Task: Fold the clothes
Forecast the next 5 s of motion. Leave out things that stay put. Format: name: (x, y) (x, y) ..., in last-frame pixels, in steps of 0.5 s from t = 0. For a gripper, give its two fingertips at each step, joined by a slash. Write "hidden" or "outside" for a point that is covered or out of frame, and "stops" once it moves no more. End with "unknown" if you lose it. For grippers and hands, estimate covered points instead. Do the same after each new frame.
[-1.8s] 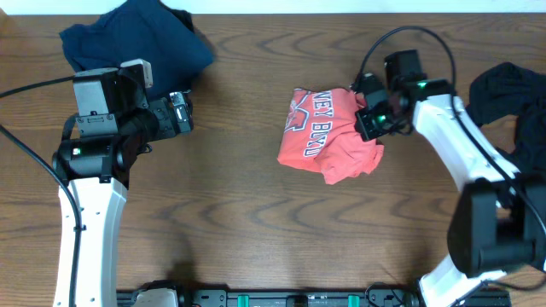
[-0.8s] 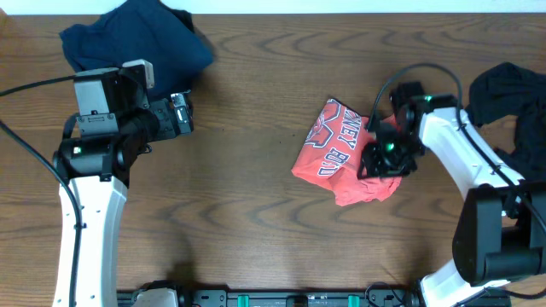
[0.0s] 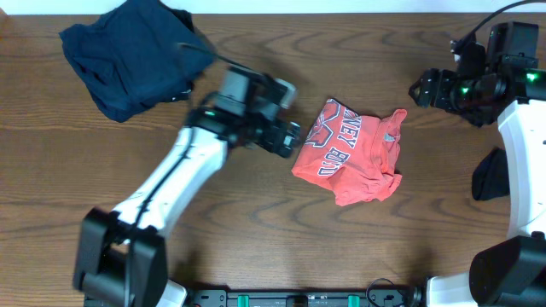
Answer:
red printed T-shirt: (348, 152) (348, 152) (332, 142) (291, 116) (252, 104) (252, 104) (252, 104) (252, 104) (252, 104) (251, 102) (248, 91)
robot's left gripper: (274, 121)/(306, 138) (319, 133)/(347, 157) (298, 127)/(325, 151) (217, 101)/(250, 116) (213, 90)/(250, 104) (268, 77)/(307, 89) (264, 83)/(300, 95) (259, 92)/(293, 105) (260, 100)/(293, 113) (275, 106)/(277, 107) (262, 97)/(264, 99)

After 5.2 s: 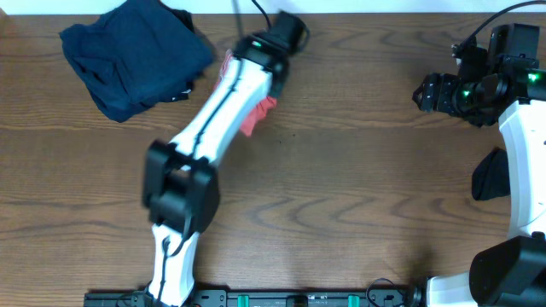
red printed T-shirt: (247, 84) (208, 33) (152, 19) (134, 12) (115, 12) (106, 15) (135, 43) (135, 46) stops
robot's left gripper: (248, 70)/(251, 71) (198, 10)/(201, 11) outside outside outside outside (142, 43)/(159, 80) (167, 47)/(203, 61) (101, 1)/outside (118, 67)/(152, 54) (114, 66)/(148, 51)
robot's right gripper: (415, 95)/(449, 102) (415, 94)/(449, 101) (414, 94)/(447, 101) (414, 95)/(447, 102) (416, 94)/(450, 101) (416, 94)/(450, 101) (416, 92)/(450, 99) (411, 89)/(446, 96) (411, 88)/(446, 94) (409, 92)/(444, 98) (407, 84)/(448, 91)

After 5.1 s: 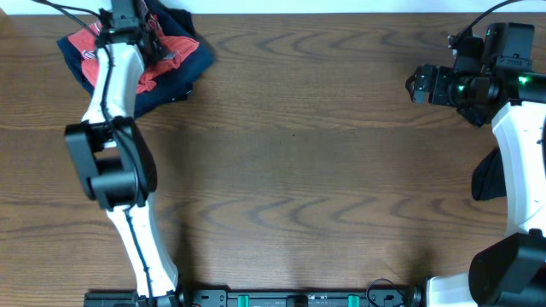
robot's left gripper: (109, 66)/(144, 50) (61, 67)/(109, 43) (60, 67)/(108, 43) (60, 67)/(108, 43) (60, 67)/(109, 43) (60, 67)/(109, 43) (60, 67)/(109, 43) (60, 67)/(109, 43) (60, 67)/(109, 43) (57, 57)/(106, 30) (92, 115)/(136, 91)
robot's right gripper: (407, 82)/(449, 88) (435, 55)/(487, 55) (464, 83)/(533, 78) (459, 109)/(527, 104) (412, 149)/(465, 142) (379, 181)/(422, 170) (384, 180)/(430, 168) stops

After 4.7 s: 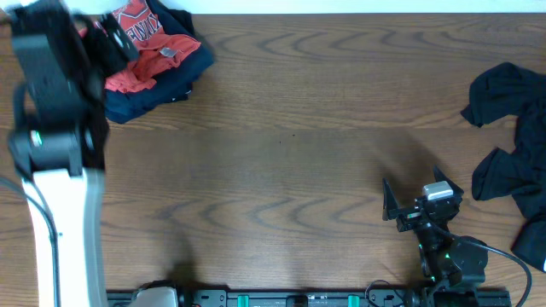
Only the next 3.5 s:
robot's left gripper: (61, 56)/(110, 27) (116, 149)/(159, 130) (141, 176)/(182, 166) (137, 179)/(178, 169) stops

